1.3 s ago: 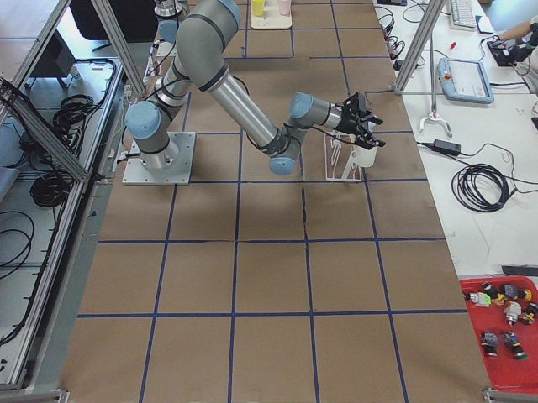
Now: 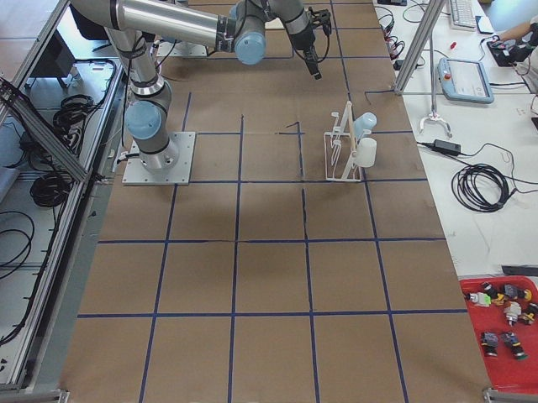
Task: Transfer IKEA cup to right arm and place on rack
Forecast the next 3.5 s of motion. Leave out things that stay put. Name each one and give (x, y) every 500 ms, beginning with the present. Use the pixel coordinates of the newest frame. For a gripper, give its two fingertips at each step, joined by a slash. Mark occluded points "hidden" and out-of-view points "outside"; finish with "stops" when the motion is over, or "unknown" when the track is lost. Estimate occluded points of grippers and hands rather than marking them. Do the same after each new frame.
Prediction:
robot's right gripper: (320, 61)/(323, 78) (286, 61)/(288, 78) (279, 56)/(280, 73) stops

